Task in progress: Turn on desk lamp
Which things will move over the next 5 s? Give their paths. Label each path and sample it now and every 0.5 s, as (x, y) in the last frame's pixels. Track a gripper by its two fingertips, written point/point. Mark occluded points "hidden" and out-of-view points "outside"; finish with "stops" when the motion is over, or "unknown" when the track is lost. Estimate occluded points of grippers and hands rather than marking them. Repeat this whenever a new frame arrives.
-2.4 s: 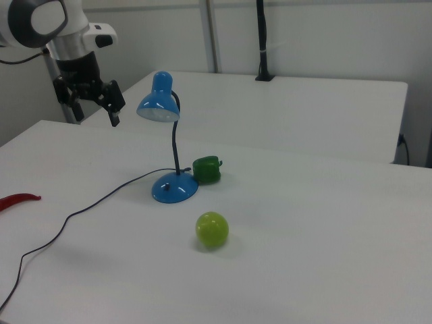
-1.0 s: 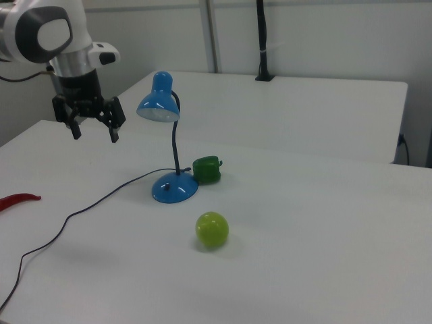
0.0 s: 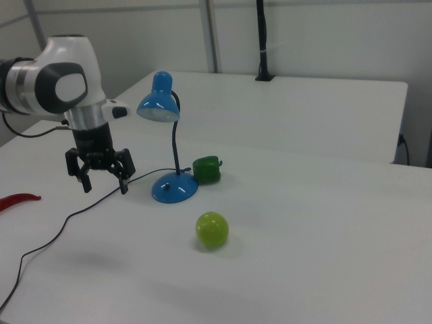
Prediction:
gripper: (133, 192)/(100, 190) (139, 207)/(110, 206) (138, 211)/(134, 211) (151, 204)/(151, 204) (162, 193)/(162, 193) (169, 184)/(169, 184) (179, 180)/(179, 180) (178, 181)/(178, 181) stops

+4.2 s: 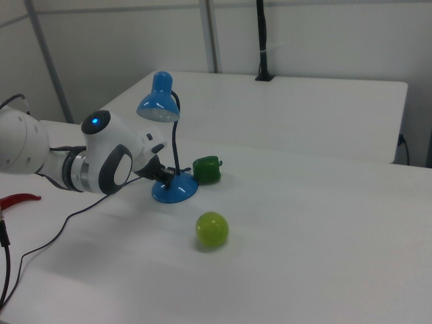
gripper: (177, 183)/(177, 183) (177, 184)/(177, 184) (178, 184)/(177, 184) (178, 185)/(177, 185) (178, 185)/(177, 185) (179, 183)/(179, 183) (178, 184)/(178, 184) (167, 191)/(167, 191) (142, 195)/(129, 194) (124, 163)/(97, 158) (115, 132)/(87, 126)

